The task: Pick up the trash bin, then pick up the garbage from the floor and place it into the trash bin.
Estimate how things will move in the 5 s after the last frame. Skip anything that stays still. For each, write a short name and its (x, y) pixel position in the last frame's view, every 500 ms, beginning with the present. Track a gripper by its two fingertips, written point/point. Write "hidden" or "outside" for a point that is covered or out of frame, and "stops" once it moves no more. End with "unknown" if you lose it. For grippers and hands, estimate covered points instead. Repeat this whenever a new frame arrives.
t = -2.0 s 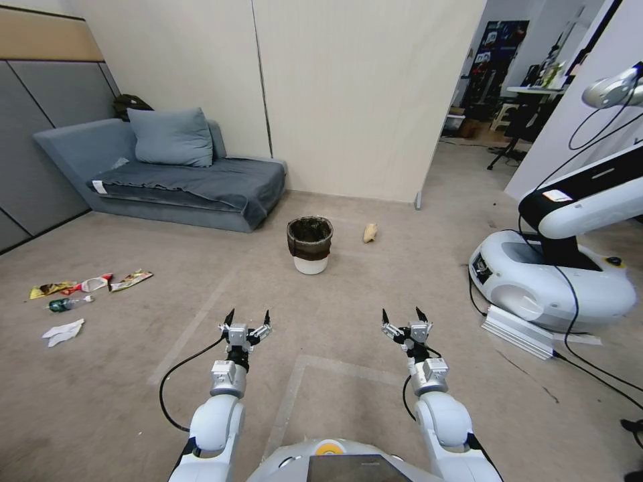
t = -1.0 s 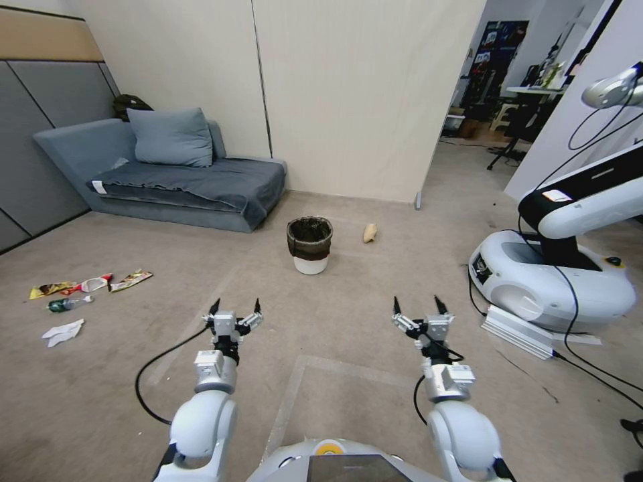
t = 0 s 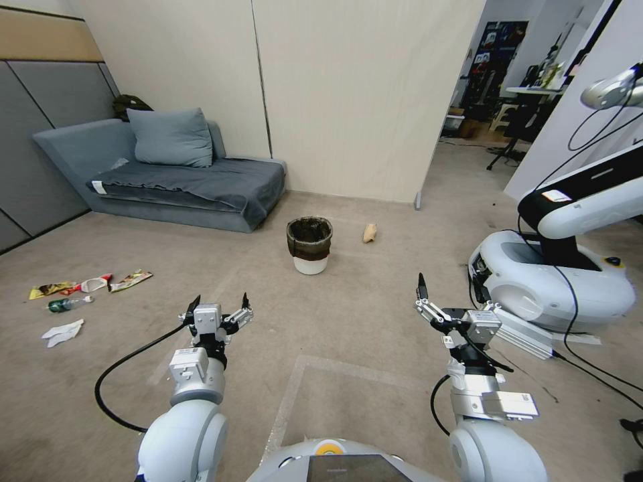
trash bin with black liner: (309, 244) (309, 255) (309, 266) (309, 281) (309, 304) (309, 328) (308, 341) stops
crumpled brown paper bag: (370, 233) (372, 241) (375, 248) (379, 259) (385, 275) (390, 290) (394, 299) stops
robot's left gripper: (202, 297)/(247, 294) (203, 298)/(248, 295) (204, 298)/(248, 295) (204, 298)/(248, 295) (205, 297)/(249, 295) (204, 297)/(249, 294) (206, 297)/(250, 294) (220, 308)/(261, 305) (244, 325)/(281, 323) (252, 331)/(287, 330) (254, 336)/(287, 334)
robot's right gripper: (470, 277)/(419, 276) (467, 276)/(416, 277) (466, 277)/(415, 277) (462, 279)/(412, 280) (461, 279)/(411, 281) (457, 281)/(408, 282) (452, 279)/(403, 283) (449, 279)/(400, 285) (448, 279)/(399, 285) (446, 280)/(397, 287) (444, 281)/(395, 289)

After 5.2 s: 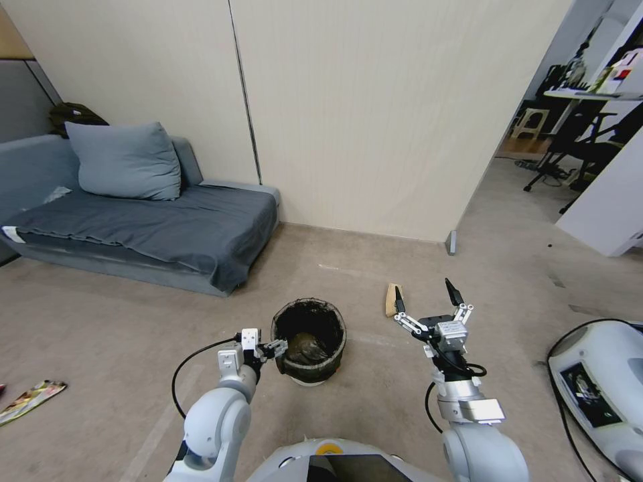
trash bin with black liner: (308, 341) (308, 341) (309, 342) (311, 345) (311, 348) (306, 339) (300, 330) (296, 324) (297, 325) stops
crumpled brown paper bag: (394, 299) (394, 299) (394, 299) (394, 299) (394, 299) (394, 299) (394, 299) (394, 300) (396, 306) (398, 312) (399, 314)
robot's left gripper: (253, 337)/(286, 334) (262, 345)/(291, 343) (274, 348)/(293, 347) (281, 350)/(284, 350) (282, 350)/(283, 350) (270, 336)/(271, 336) (256, 313)/(256, 313) (256, 307)/(256, 307) stops
robot's right gripper: (443, 281)/(394, 289) (435, 282)/(388, 292) (433, 283)/(386, 293) (429, 285)/(383, 296) (429, 284)/(382, 297) (436, 283)/(389, 291) (433, 285)/(386, 292) (431, 286)/(384, 293) (430, 286)/(384, 294) stops

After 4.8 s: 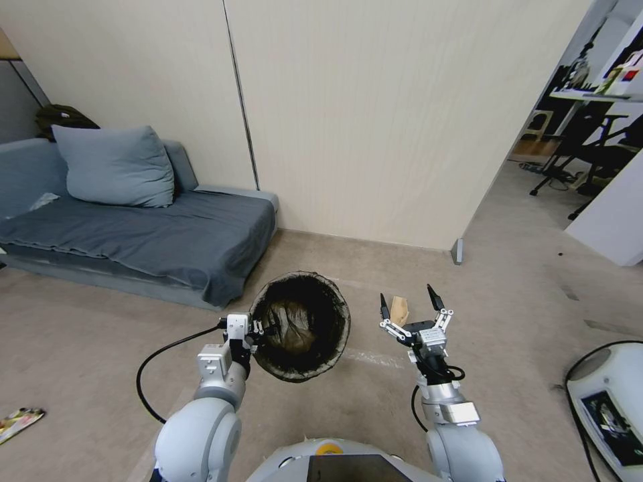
trash bin with black liner: (299, 326) (302, 326) (306, 329) (307, 332) (308, 333) (309, 333) (309, 334) (309, 336) (308, 338) (307, 341) (307, 345)
crumpled brown paper bag: (399, 314) (399, 314) (399, 314) (399, 314) (399, 314) (399, 314) (399, 314) (399, 314) (399, 314) (392, 312) (384, 309)
robot's left gripper: (259, 309)/(260, 309) (263, 308)/(264, 308) (268, 311)/(268, 311) (269, 312)/(269, 312) (269, 312)/(270, 312) (270, 312)/(270, 312) (270, 314)/(270, 314) (270, 315)/(271, 315) (269, 316)/(269, 316) (268, 318)/(269, 318) (270, 322)/(270, 322)
robot's right gripper: (425, 287)/(380, 296) (431, 278)/(386, 286) (449, 275)/(407, 274) (436, 293)/(401, 289) (418, 312)/(388, 308) (409, 324)/(382, 321) (410, 321)/(384, 319) (418, 316)/(393, 313) (419, 326)/(394, 323) (410, 332)/(391, 329) (401, 325)/(395, 324)

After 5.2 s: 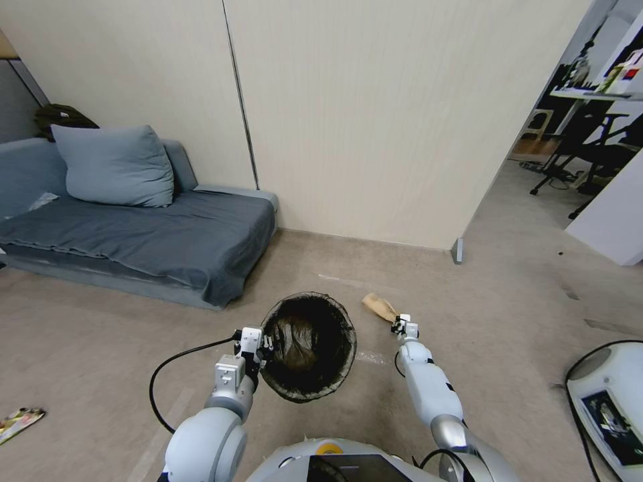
crumpled brown paper bag: (381, 307) (380, 303) (380, 291) (367, 276) (340, 284) (322, 309) (307, 331) (297, 345) stops
robot's right gripper: (397, 320)/(396, 320) (394, 317)/(394, 317) (395, 308)/(395, 308) (394, 292)/(394, 292) (364, 306)/(364, 306) (340, 337)/(339, 337) (337, 345)/(337, 345) (344, 342)/(333, 349) (353, 337)/(325, 358) (401, 302)/(357, 313) (423, 302)/(378, 308)

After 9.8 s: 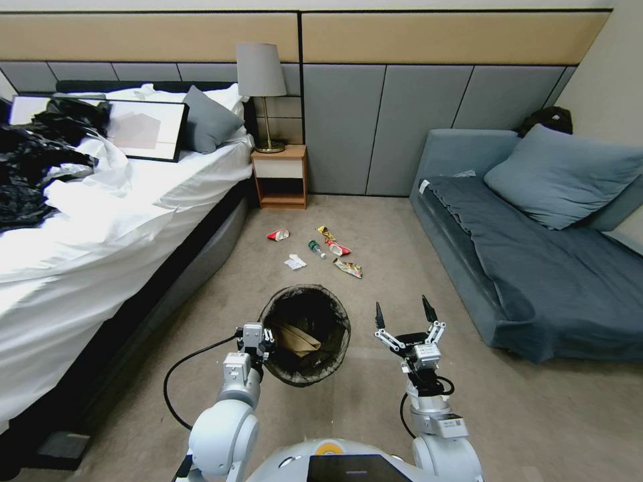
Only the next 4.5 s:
robot's right gripper: (420, 298)/(376, 305) (417, 299)/(374, 306) (416, 298)/(372, 306) (416, 299)/(372, 306) (415, 299)/(372, 307) (410, 298)/(367, 308) (414, 295)/(372, 303) (395, 317)/(363, 327) (382, 348)/(360, 365) (381, 371)/(364, 390)

